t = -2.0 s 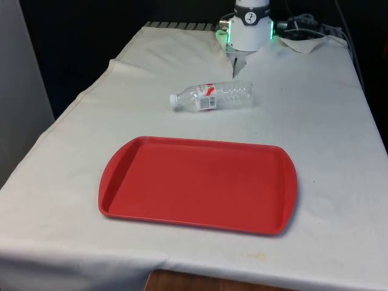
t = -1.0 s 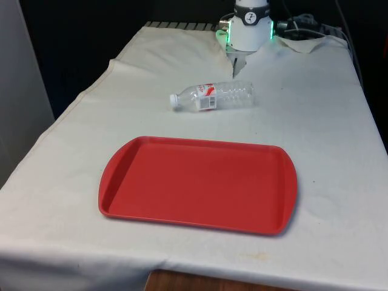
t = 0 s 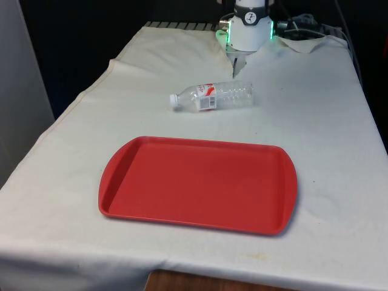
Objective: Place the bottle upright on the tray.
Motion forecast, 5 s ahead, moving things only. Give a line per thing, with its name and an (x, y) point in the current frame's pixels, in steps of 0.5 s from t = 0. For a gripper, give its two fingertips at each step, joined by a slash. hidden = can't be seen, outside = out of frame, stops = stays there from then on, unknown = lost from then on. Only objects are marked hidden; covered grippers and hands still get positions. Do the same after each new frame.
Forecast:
black robot gripper: (224, 12)/(267, 13) (219, 22)/(259, 27) (219, 29)/(257, 35) (218, 36)/(254, 44) (218, 40)/(251, 50) (219, 42)/(249, 54) (219, 43)/(246, 58) (221, 43)/(247, 59) (222, 44)/(246, 61) (218, 46)/(240, 64) (216, 48)/(234, 68)

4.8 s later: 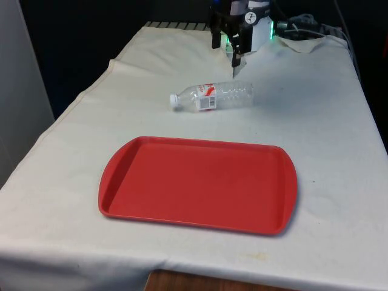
black robot gripper: (216, 47)/(235, 66) (215, 50)/(231, 70) (216, 52)/(230, 72) (218, 54)/(229, 75) (220, 55)/(231, 74) (221, 58)/(232, 76) (221, 59)/(232, 76) (209, 60)/(219, 77) (204, 61)/(212, 78) (199, 64)/(209, 81) (196, 65)/(205, 82)

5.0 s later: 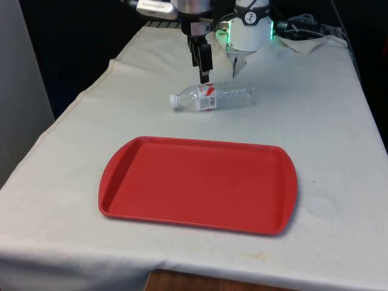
black robot gripper: (196, 65)/(205, 82) (195, 64)/(205, 80) (195, 62)/(205, 78) (196, 61)/(206, 76) (198, 60)/(206, 74) (198, 60)/(206, 75) (199, 64)/(205, 79) (198, 69)/(204, 86) (197, 77)/(204, 94) (198, 82)/(205, 99) (199, 84)/(206, 102)

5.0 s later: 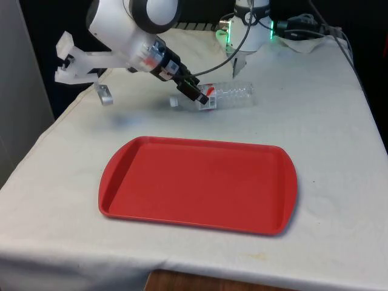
clear plastic bottle: (214, 97) (214, 97) (214, 97) (214, 97) (214, 97) (214, 97) (214, 97) (214, 95) (213, 86) (212, 74) (212, 60)
black robot gripper: (199, 84)/(206, 102) (200, 88)/(207, 107) (201, 89)/(207, 108) (202, 87)/(208, 105) (203, 86)/(209, 104) (204, 88)/(211, 106) (206, 89)/(212, 106) (207, 90)/(212, 103) (208, 87)/(211, 94) (208, 75)/(210, 82) (207, 62)/(210, 69)

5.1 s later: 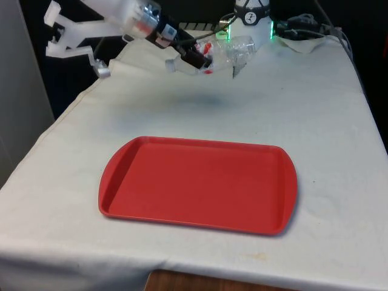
clear plastic bottle: (212, 56) (214, 38) (217, 20) (219, 9) (216, 5) (214, 7) (212, 8) (206, 15) (199, 22) (191, 30) (183, 37)
black robot gripper: (207, 58)/(210, 64) (209, 41)/(211, 46) (211, 24)/(213, 28) (213, 12)/(215, 14) (210, 7)/(212, 10) (209, 9)/(211, 12) (207, 11)/(209, 14) (202, 18)/(203, 22) (195, 24)/(196, 29) (187, 31)/(187, 37) (180, 38)/(179, 43)

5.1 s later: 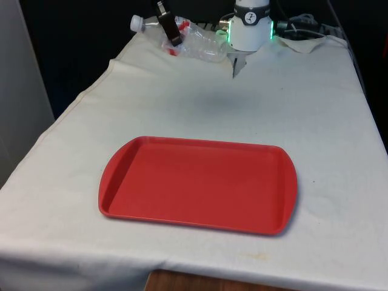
clear plastic bottle: (181, 39) (180, 36) (179, 26) (178, 18) (178, 16) (178, 16) (176, 9) (174, 5) (173, 1) (171, 2) (170, 3)
black robot gripper: (178, 39)/(178, 44) (177, 36)/(176, 41) (176, 27)/(175, 31) (175, 20)/(174, 24) (175, 17)/(174, 21) (175, 17)/(175, 21) (173, 12)/(172, 15) (171, 7)/(170, 10) (169, 2)/(168, 4) (168, 2)/(167, 4) (167, 3)/(165, 5)

